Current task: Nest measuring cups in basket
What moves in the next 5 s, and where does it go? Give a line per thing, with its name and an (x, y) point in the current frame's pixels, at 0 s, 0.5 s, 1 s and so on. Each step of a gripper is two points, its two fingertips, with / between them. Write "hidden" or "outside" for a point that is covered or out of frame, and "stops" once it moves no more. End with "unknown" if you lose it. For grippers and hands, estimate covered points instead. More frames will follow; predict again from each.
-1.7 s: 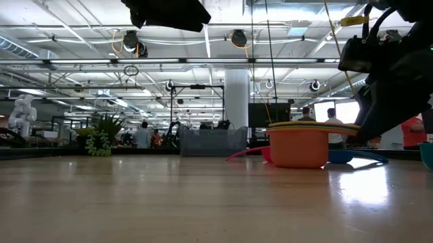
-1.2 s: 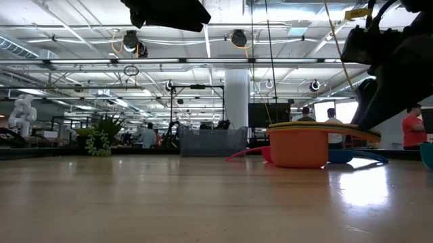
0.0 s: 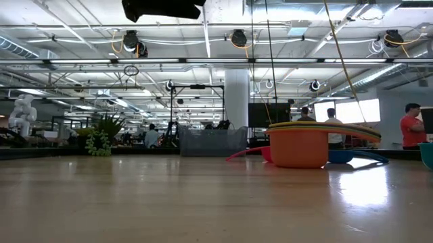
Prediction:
robot's left gripper: (201, 14)/(205, 2) (202, 10)/outside (223, 19)/(231, 4) (224, 24)/(232, 10) (222, 20)/(230, 5) (223, 21)/(231, 7) (223, 22)/(230, 8) (222, 22)/(230, 8) (223, 22)/(230, 8) (233, 10)/outside outside

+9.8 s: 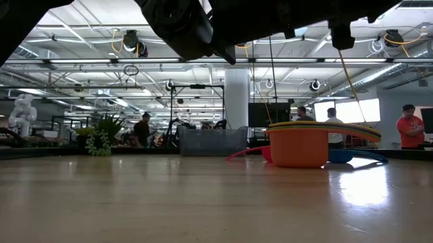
teal measuring cup: hidden hidden (345, 42) (296, 59) (250, 91) (241, 96) (247, 90) (254, 86) (260, 81) (261, 80) (261, 78)
robot's left gripper: outside outside (396, 27)/(397, 27) (281, 55)/(281, 55) (227, 90)/(227, 90) (220, 91)/(220, 91) (234, 83)/(234, 82) (238, 79)/(238, 79) (240, 78)/(240, 78) (240, 79)/(240, 78) (244, 76)/(247, 73)
robot's right gripper: outside outside outside (370, 36)/(345, 33) (317, 56)/(309, 31) (302, 63)/(296, 40) (296, 66)/(291, 48) (293, 51)/(293, 50) (295, 55)/(292, 44) (299, 44)/(297, 36) (299, 39)/(299, 39)

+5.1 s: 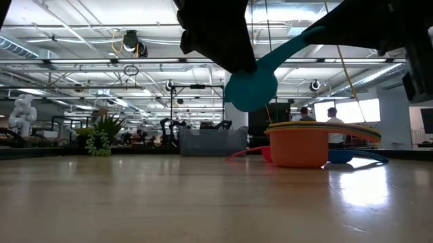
teal measuring cup: (261, 78) (287, 79) (313, 81) (316, 92) (309, 102) (307, 105) (306, 107) (306, 111) (307, 116) (308, 122) (309, 126)
robot's left gripper: (244, 75)/(251, 69) (230, 73)/(243, 67) (231, 61)/(247, 57) (237, 55)/(256, 50) stops
robot's right gripper: (303, 39)/(303, 38) (329, 17)/(329, 17) (359, 39)/(359, 39) (360, 62)/(360, 62) (348, 73)/(348, 73) (344, 76)/(344, 76) (345, 81)/(343, 72) (348, 89)/(342, 70) (360, 107)/(348, 90) (364, 118)/(351, 101) (369, 127)/(354, 110)

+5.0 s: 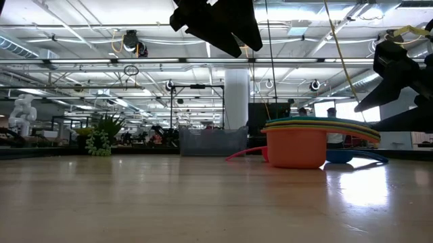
robot's left gripper: (240, 54)/(258, 48) (240, 54)/(258, 48) (240, 74)/(258, 70) (269, 71)/(287, 54) (289, 78)/(307, 57) (282, 88)/(299, 72) (234, 120)/(248, 123) (234, 110)/(245, 118) (235, 139)/(243, 153) (235, 149)/(244, 162) (239, 157)/(241, 161)
robot's right gripper: (369, 127)/(354, 110) (374, 128)/(358, 111) (366, 91)/(353, 81) (352, 122)/(347, 119) (355, 128)/(352, 126) (359, 128)/(355, 127) (353, 112)/(349, 111) (360, 95)/(356, 96) (367, 90)/(362, 91) stops

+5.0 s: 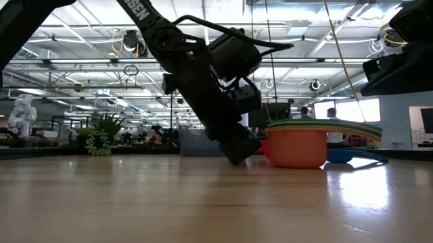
red measuring cup: (265, 150) (271, 124) (281, 77) (292, 16) hidden hidden hidden hidden hidden hidden hidden
robot's left gripper: (239, 157)/(241, 161) (241, 153)/(241, 153) (254, 94)/(255, 94) (282, 28)/(282, 27) outside outside outside outside outside outside outside
robot's right gripper: (367, 90)/(362, 91) (364, 82)/(360, 83) (356, 56)/(352, 59) (352, 26)/(348, 30) (354, 3)/(349, 8) outside outside outside outside outside outside

